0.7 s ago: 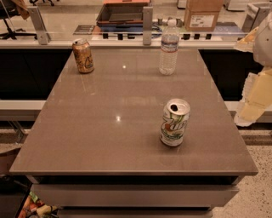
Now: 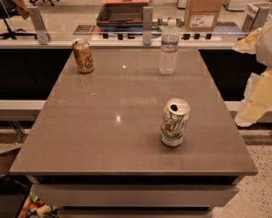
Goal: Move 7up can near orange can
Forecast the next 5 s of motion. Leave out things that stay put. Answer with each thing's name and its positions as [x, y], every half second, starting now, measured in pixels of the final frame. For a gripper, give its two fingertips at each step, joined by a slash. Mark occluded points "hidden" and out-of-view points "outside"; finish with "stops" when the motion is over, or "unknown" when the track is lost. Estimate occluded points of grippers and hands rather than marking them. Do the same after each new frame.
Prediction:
white and green 7up can: [175, 123] [175, 123] [175, 123] [175, 123] [175, 123] [175, 123] [175, 123] [174, 121] [173, 118] [171, 117] [169, 113]
white gripper with yellow fingers: [238, 123]/[232, 47] [229, 131]/[222, 58] [220, 139]/[211, 69] [195, 147]/[194, 77] [183, 145]/[187, 80] [177, 141]/[183, 85] [172, 141]/[178, 92] [167, 135]/[172, 103] [165, 129]/[169, 109] [164, 126]/[167, 110] [162, 122]/[165, 105]

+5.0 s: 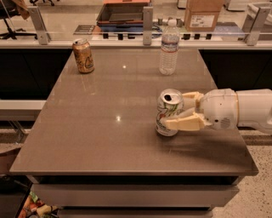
white and green 7up can: [169, 113] [160, 97] [146, 80] [132, 61] [117, 48] [107, 52] [102, 58] [100, 63] [97, 64] [97, 65] [95, 65]
white gripper with yellow fingers: [162, 122]/[165, 105] [151, 105]/[156, 90] [137, 86]/[143, 73] [121, 66]/[129, 55] [106, 52]/[116, 42] [97, 57]/[106, 47] [93, 62]/[102, 52] [91, 66]/[100, 56] [88, 67]/[97, 57] [87, 68]/[97, 58] [85, 69]/[95, 59]

